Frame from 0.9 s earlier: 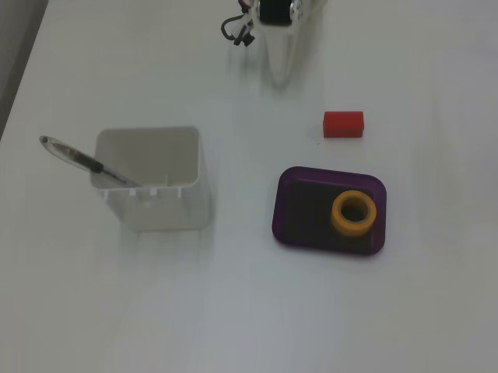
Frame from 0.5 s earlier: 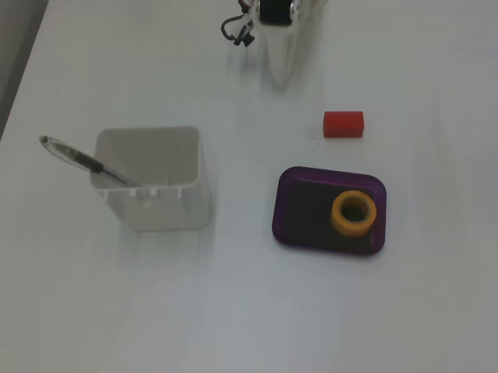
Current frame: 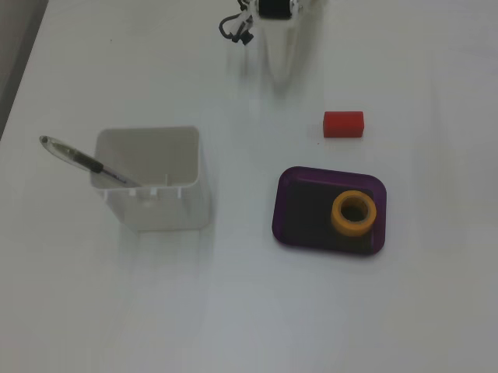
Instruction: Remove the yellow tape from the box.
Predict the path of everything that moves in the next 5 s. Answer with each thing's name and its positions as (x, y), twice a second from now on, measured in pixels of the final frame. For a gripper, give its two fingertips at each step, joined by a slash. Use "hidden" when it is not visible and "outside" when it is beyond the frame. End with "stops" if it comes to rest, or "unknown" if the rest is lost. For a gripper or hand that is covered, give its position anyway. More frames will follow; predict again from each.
yellow tape roll: (353, 213) (353, 213) (353, 213) (353, 213) (353, 213) (353, 213) (353, 213) (355, 212) (362, 201) (357, 123) (308, 99)
white robot gripper: (278, 79)/(281, 81) (274, 42)/(276, 43) (292, 101)/(294, 100) (310, 160)/(311, 157) (337, 197)/(336, 190) (361, 200)/(352, 183) (365, 206)/(350, 183) (359, 210)/(350, 190) (360, 198)/(355, 184) (355, 116)/(353, 107) (306, 93)/(307, 85)

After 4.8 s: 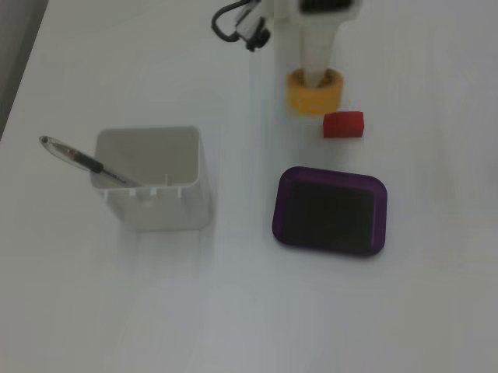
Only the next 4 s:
yellow tape roll: (315, 92) (297, 110) (291, 124) (291, 128) stops
white robot gripper: (313, 85)/(314, 78) (297, 104)/(297, 96) (291, 116)/(291, 108) (292, 119)/(291, 105) (293, 79)/(292, 65) (293, 49)/(293, 45) (292, 72)/(293, 84) (292, 77)/(293, 86) (293, 85)/(293, 87)

